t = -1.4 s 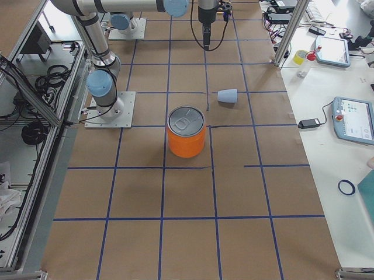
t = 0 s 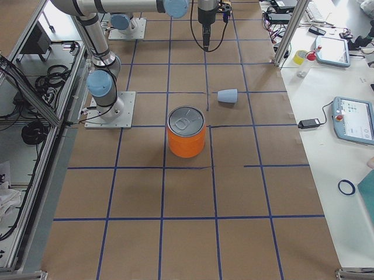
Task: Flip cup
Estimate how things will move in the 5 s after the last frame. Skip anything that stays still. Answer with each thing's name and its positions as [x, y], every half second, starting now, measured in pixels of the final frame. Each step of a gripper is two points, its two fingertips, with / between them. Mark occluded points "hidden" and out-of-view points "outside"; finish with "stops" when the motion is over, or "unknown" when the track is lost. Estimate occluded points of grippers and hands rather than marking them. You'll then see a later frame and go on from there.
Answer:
light blue cup: [227, 96] [227, 96] [227, 96] [227, 96] [227, 96] [228, 96] [229, 94] [229, 90] [228, 82] [228, 75] [224, 67]
robot's right gripper: [206, 38]/[206, 50] [206, 38]/[206, 50] [216, 50]/[216, 62] [224, 75]/[224, 86] [224, 89]/[226, 99] [226, 93]/[228, 103] [228, 97]/[229, 100] [231, 93]/[232, 96] [229, 86]/[232, 89] [226, 77]/[229, 78] [223, 65]/[226, 65]

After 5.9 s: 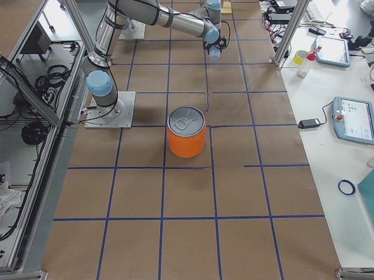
robot's right gripper: [213, 54]/[216, 54] [214, 54]/[217, 54] [212, 55]/[215, 55] [208, 55]/[215, 54] [208, 52]/[218, 52] [214, 41]/[224, 40] [219, 29]/[232, 30] [215, 21]/[227, 27] [214, 29]/[220, 39] [210, 33]/[215, 44] [209, 35]/[214, 46]

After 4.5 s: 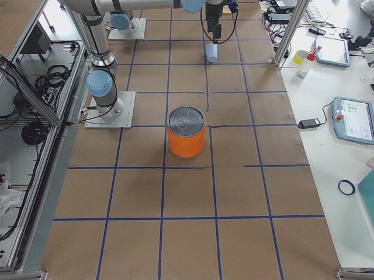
light blue cup: [212, 52] [212, 52] [212, 52] [212, 52] [212, 52] [212, 52] [212, 51] [212, 50] [214, 42] [217, 31] [219, 22]
robot's left gripper: outside outside [206, 2]/[208, 6] [215, 21]/[218, 22] [215, 36]/[218, 37] [213, 43]/[216, 42] [213, 48]/[215, 47] [214, 48]/[214, 47] [217, 38]/[217, 38] [219, 25]/[219, 26] [224, 20]/[224, 21]

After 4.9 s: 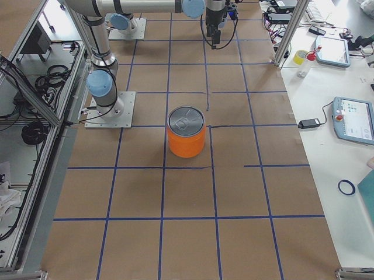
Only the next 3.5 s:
robot's left gripper: [223, 20]/[223, 21] [226, 22]/[226, 23] [226, 25]/[226, 25] [225, 24]/[225, 27] [225, 11]/[227, 19] outside/[216, 8] outside outside/[200, 0]

